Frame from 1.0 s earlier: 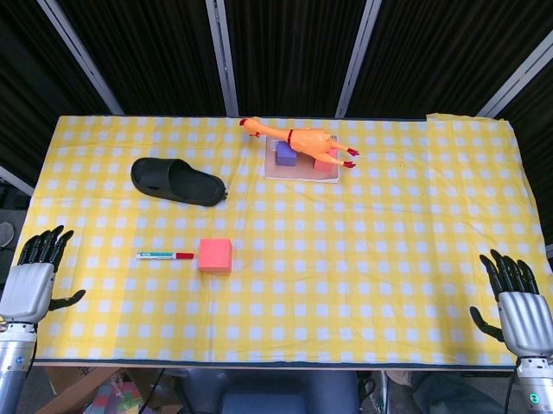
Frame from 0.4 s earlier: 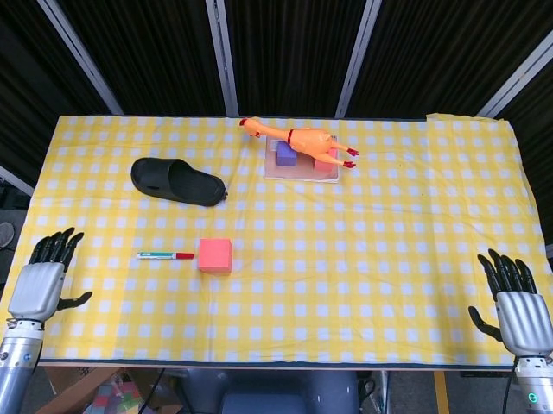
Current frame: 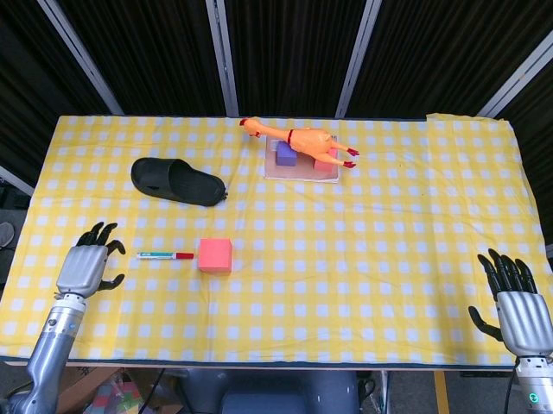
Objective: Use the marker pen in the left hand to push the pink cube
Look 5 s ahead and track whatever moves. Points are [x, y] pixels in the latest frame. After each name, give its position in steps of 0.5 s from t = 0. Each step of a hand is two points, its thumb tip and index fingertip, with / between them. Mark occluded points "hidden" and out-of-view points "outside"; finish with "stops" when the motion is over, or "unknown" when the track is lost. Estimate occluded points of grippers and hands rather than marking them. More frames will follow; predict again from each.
marker pen with red cap: [165, 255] [165, 255] [165, 255] [164, 257] [178, 254] [216, 258] [217, 258] [230, 261] [257, 261] [260, 261] [270, 263]
large pink cube: [215, 255] [215, 255] [215, 255] [215, 255] [221, 255] [259, 261] [263, 263] [273, 264] [300, 267] [308, 269] [313, 270]
left robot hand: [123, 276]/[124, 253] [145, 263]/[146, 245] [155, 264]/[156, 250] [153, 262]/[154, 253] [170, 258]/[171, 250] [206, 260]/[207, 253] [206, 260]/[206, 253] [220, 264]/[220, 256] [245, 263]/[247, 255] [249, 264]/[251, 255] [257, 265]/[259, 257]

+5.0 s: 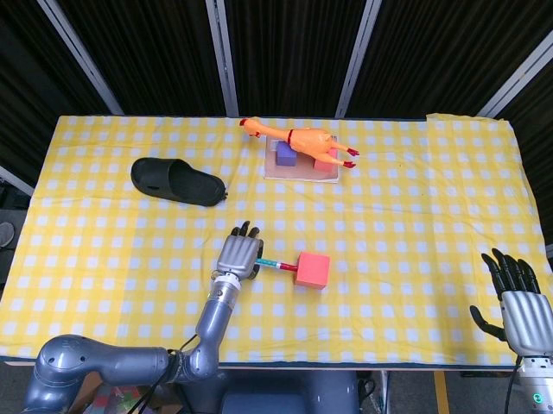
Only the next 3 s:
marker pen with red cap: [270, 263] [300, 271] [292, 263] [224, 245] [169, 257] [162, 267] [162, 267]
large pink cube: [313, 270] [342, 278] stops
left robot hand: [257, 265]/[259, 257] [287, 272]/[289, 264] [280, 265]/[283, 256] [212, 247]/[213, 239] [157, 260]/[159, 246] [141, 274]/[145, 229] [114, 277]/[110, 220]

